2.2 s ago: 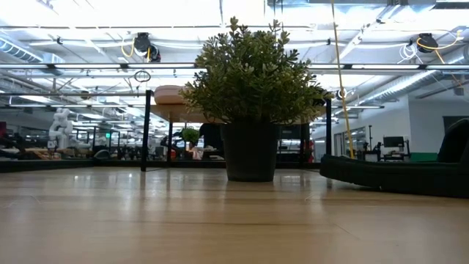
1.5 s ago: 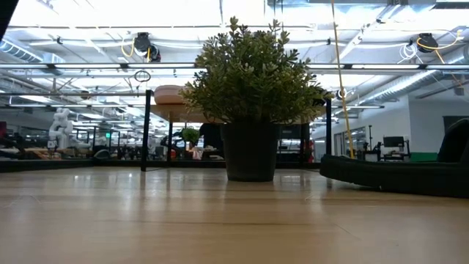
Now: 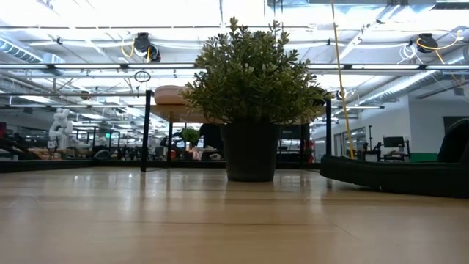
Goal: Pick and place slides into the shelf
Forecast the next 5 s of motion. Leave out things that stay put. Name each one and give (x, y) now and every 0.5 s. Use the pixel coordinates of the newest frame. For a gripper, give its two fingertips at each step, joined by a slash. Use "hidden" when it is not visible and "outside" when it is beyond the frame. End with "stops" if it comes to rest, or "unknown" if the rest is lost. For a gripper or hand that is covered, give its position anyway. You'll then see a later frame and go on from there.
black slide sandal: (438, 167) (438, 167) (438, 167) (438, 167) (438, 167) (438, 167) (438, 167) (438, 167) (436, 167) (426, 167) (413, 167)

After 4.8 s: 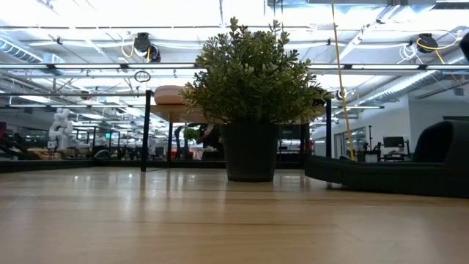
black slide sandal: (419, 167) (405, 167) (393, 166) stops
robot's right gripper: outside outside (468, 142)/(467, 142) outside outside outside outside outside outside (463, 94)/(430, 83) outside

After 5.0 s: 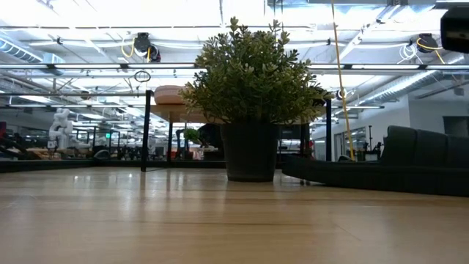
black slide sandal: (393, 166) (390, 166) (387, 166) (384, 166) (383, 166) (382, 166) (385, 165) (405, 161) (425, 158) (451, 136) (456, 101)
robot's right gripper: outside outside/(454, 118) (464, 140)/(433, 123) (437, 148)/(413, 130) (460, 157)/(429, 140) (449, 153)/(421, 135) (449, 152)/(421, 135) (429, 153)/(415, 143) (452, 155)/(452, 155) outside outside

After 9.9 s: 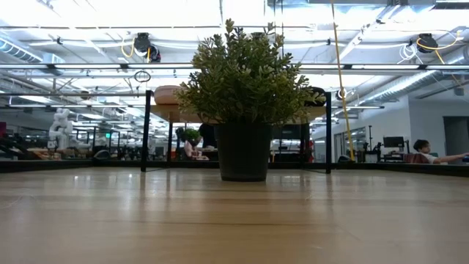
black slide sandal: hidden hidden hidden hidden hidden hidden hidden (239, 1) (253, 9) (245, 1) (251, 1)
robot's left gripper: outside outside outside outside outside outside outside outside (247, 5)/(247, 5) outside outside

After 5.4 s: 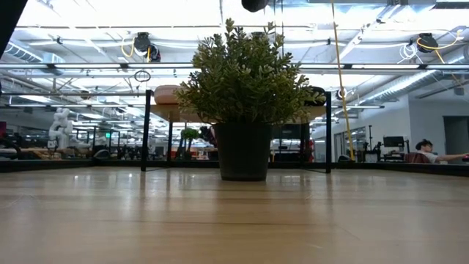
black slide sandal: (256, 1) (251, 1) (245, 2) (248, 3) (255, 9) (261, 12) (262, 12) (262, 11) (265, 9) (266, 6) (265, 3)
robot's right gripper: outside outside outside outside outside/(279, 1) outside/(273, 12) outside/(274, 14) outside/(271, 18) outside/(271, 19) outside/(268, 8) outside/(269, 7)

